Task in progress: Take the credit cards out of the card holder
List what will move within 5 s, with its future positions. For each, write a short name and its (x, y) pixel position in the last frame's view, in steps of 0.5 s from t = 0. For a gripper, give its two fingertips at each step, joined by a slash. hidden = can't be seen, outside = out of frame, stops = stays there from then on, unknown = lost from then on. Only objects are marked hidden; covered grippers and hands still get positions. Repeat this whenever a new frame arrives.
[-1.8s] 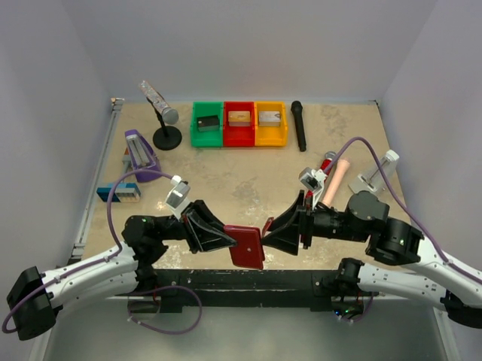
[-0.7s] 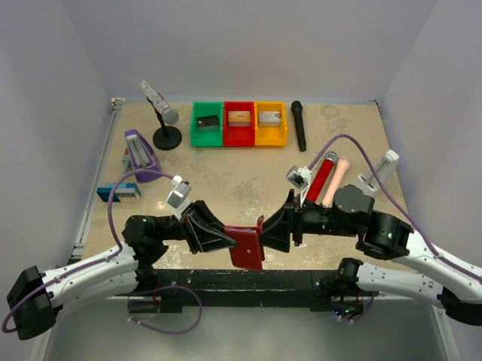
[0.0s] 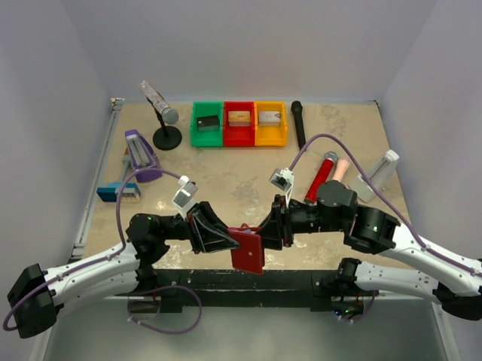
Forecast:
red card holder: (246, 249) (253, 250) (269, 231) (263, 227) (258, 228) (254, 230) (252, 230) (250, 229) (246, 224) (243, 224) (242, 224)
robot's left gripper: (241, 239)/(240, 242) (232, 212)/(232, 228) (230, 206)/(240, 210) (246, 215)/(257, 221) (245, 218)/(250, 224) (240, 223)/(242, 227) (238, 226)/(239, 227) (237, 228)/(237, 228) (233, 215)/(233, 215) (226, 217)/(226, 217) (227, 220)/(227, 220)
robot's right gripper: (247, 242)/(248, 237) (255, 240)/(255, 240) (273, 223)/(273, 223) (277, 220)/(277, 220) (273, 224)/(273, 224) (270, 225)/(270, 225) (266, 226)/(266, 226) (256, 232)/(266, 226) (247, 229)/(264, 223) (257, 223)/(258, 223) (253, 227)/(264, 222)

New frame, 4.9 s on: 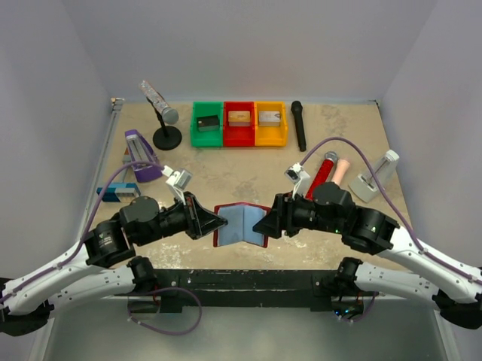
robot's right gripper: (254, 227)/(264, 223) (255, 227)/(256, 226) (258, 229)/(259, 229) (257, 231)/(257, 231) (256, 230)/(256, 230) (256, 232)/(260, 230) (250, 233)/(260, 229) (251, 231)/(253, 230) (248, 229)/(249, 229) stops

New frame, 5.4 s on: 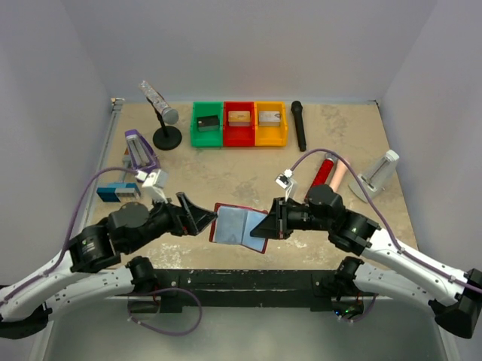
robot's left gripper: (198, 212)/(217, 214) (206, 212)/(220, 219) (221, 219)/(227, 229) (222, 226)/(224, 231) (227, 228)/(229, 231) (226, 226)/(231, 235) (227, 226)/(231, 235) (228, 228)/(230, 232) (230, 229)/(231, 230) (228, 224)/(229, 225) (223, 215)/(225, 215)

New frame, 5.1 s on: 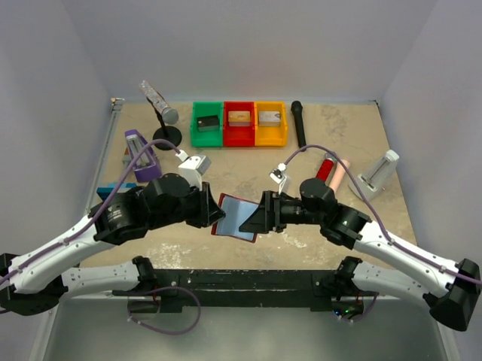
robot's left gripper: (222, 213)/(224, 214) (220, 213)/(223, 214) (219, 214)/(222, 215) (220, 213)/(223, 214) (224, 214)/(229, 216) (221, 215)/(226, 217) (220, 215)/(224, 217) (219, 216)/(221, 217) (220, 215)/(220, 215) (225, 200)/(225, 200) (217, 204)/(217, 204)
robot's right gripper: (240, 228)/(249, 227) (239, 226)/(242, 226) (240, 226)/(242, 226) (241, 226)/(242, 226) (241, 224)/(241, 224) (242, 224)/(242, 224) (242, 225)/(242, 225) (242, 225)/(242, 225) (241, 226)/(246, 224) (235, 220)/(242, 218) (239, 217)/(244, 214)

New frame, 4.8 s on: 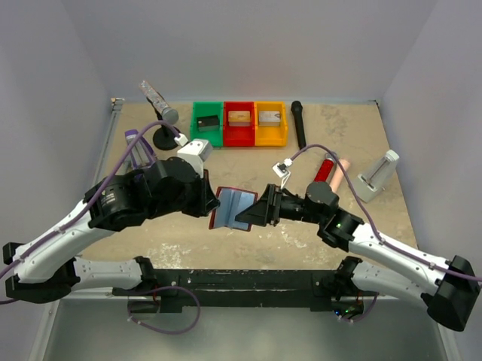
red card holder: (233, 209) (233, 211) (238, 218) (243, 225) (248, 232) (255, 237) (251, 239) (248, 241) stops
robot's left gripper: (219, 202)/(219, 202) (218, 205)/(218, 205) (217, 210)/(217, 210) (217, 222)/(217, 222) (213, 225)/(227, 227) (212, 229)/(226, 228) (228, 240)/(243, 241) (232, 241)/(246, 241) (232, 240)/(246, 240) (233, 240)/(247, 240) (241, 239)/(256, 240)
robot's right gripper: (236, 217)/(241, 215) (240, 217)/(245, 214) (247, 219)/(247, 219) (261, 227)/(261, 227) (266, 233)/(267, 233) (268, 237)/(269, 237) (262, 240)/(262, 240) (256, 240)/(264, 240) (260, 239)/(265, 239) (264, 238)/(264, 238) (264, 239)/(264, 239)

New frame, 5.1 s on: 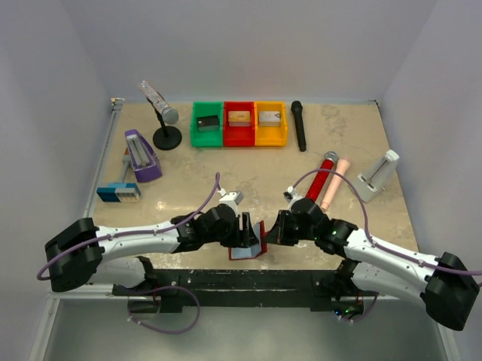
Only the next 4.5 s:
robot's right gripper: (265, 239)/(265, 239) (265, 240)/(265, 240) (265, 240)/(265, 240) (265, 240)/(265, 240) (265, 240)/(265, 240) (265, 240)/(274, 241) (277, 242)/(292, 243) (280, 238)/(296, 240) (279, 235)/(284, 236) (282, 236)/(282, 236)

